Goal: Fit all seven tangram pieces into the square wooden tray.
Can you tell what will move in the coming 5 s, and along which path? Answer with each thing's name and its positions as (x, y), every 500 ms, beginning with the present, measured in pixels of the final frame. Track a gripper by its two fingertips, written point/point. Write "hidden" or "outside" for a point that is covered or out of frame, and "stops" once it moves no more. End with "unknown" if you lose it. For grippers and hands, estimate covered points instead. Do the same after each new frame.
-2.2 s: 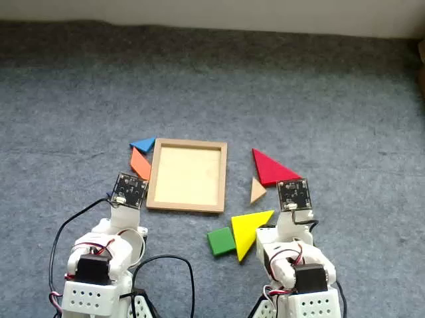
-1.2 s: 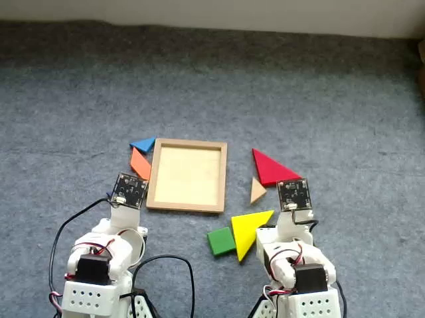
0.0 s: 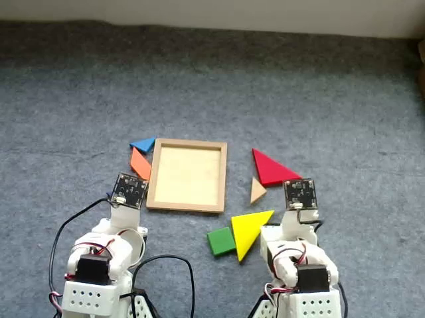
large red triangle: (272, 170) (272, 170) (272, 170) (272, 170) (277, 174) (284, 179) (288, 183) (292, 186) (295, 188) stops
right gripper: (286, 231)/(292, 231) (296, 214)/(303, 213) (288, 196)/(302, 192) (270, 179)/(295, 169) (269, 176)/(299, 168) (273, 176)/(305, 172) (277, 179)/(309, 175) (279, 185)/(310, 178) (282, 190)/(312, 181) stops

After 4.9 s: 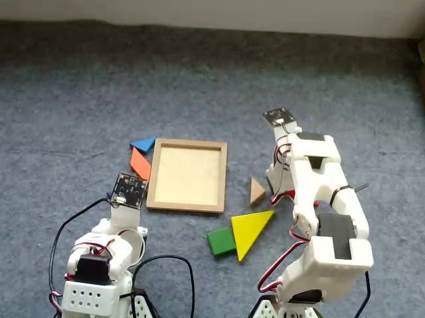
large red triangle: (296, 188) (297, 184) (298, 185) (298, 186) (299, 186) (304, 183) (308, 179) (314, 176) (318, 176) (318, 179) (319, 180)
right gripper: (283, 191)/(309, 181) (284, 185)/(310, 178) (284, 186)/(311, 178) (283, 187)/(311, 179) (283, 187)/(312, 178) (286, 182)/(315, 173) (288, 177)/(318, 168) (292, 174)/(323, 164) (299, 172)/(332, 164) (301, 176)/(333, 169) (302, 178)/(332, 172)

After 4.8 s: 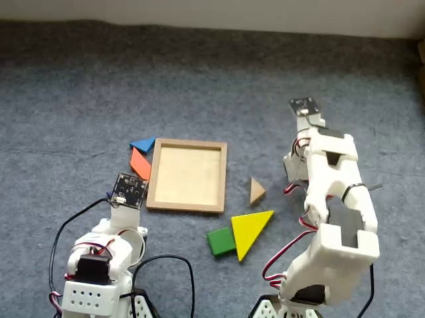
large red triangle: (318, 182) (319, 177) (322, 176) (280, 177) (238, 179) (206, 177) (205, 174) (208, 176) stops
right gripper: (301, 181)/(333, 174) (303, 175)/(331, 169) (307, 172)/(330, 167) (265, 174)/(288, 170) (223, 177)/(245, 173) (190, 176)/(213, 174) (189, 171)/(212, 171) (192, 172)/(216, 172) (196, 179)/(220, 173) (200, 188)/(224, 173) (210, 186)/(233, 174)

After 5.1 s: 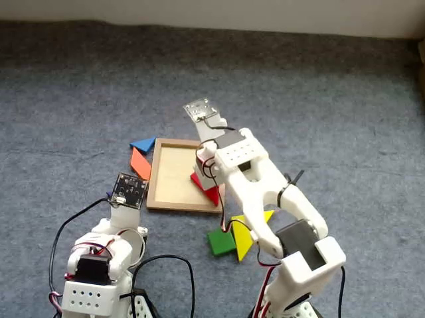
right gripper: (212, 185)/(235, 174) (210, 183)/(233, 171) (223, 195)/(248, 187) (236, 207)/(262, 203) (250, 219)/(277, 219) (240, 220)/(269, 225) (236, 217)/(267, 223) (232, 215)/(265, 222) (231, 218)/(264, 225) (231, 222)/(264, 228) (230, 226)/(264, 231)

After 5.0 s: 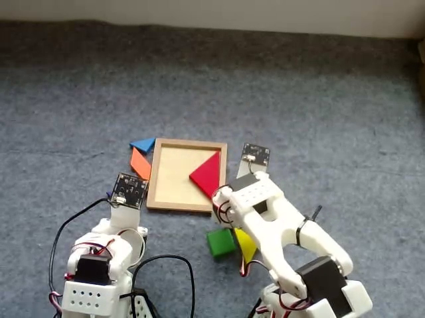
large yellow triangle: (250, 237) (250, 238) (251, 235) (251, 226) (250, 222) (250, 222) (250, 222) (250, 222) (250, 222) (250, 223) (254, 214)
right gripper: (230, 226)/(264, 231) (228, 228)/(263, 233) (230, 227)/(264, 231) (233, 224)/(265, 226) (242, 210)/(273, 217) (237, 210)/(266, 224) (234, 208)/(261, 227) (234, 210)/(258, 227) (235, 212)/(258, 225) (236, 213)/(259, 224) (242, 209)/(265, 214)

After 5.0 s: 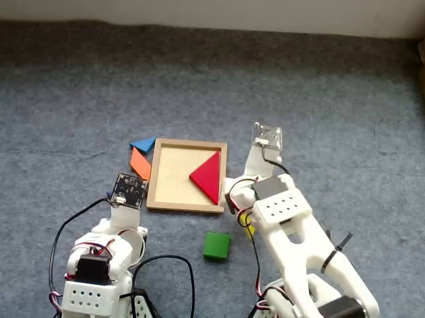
large yellow triangle: (254, 214) hidden hidden hidden hidden hidden (186, 156) (185, 154) (191, 155) stops
right gripper: (242, 209)/(265, 214) (235, 211)/(256, 201) (211, 192)/(223, 173) (201, 180)/(201, 158) (191, 177)/(191, 155) (186, 175)/(188, 153) (179, 168)/(192, 151) (177, 162)/(197, 150) (189, 164)/(211, 149) (219, 176)/(242, 164) (252, 191)/(276, 184)

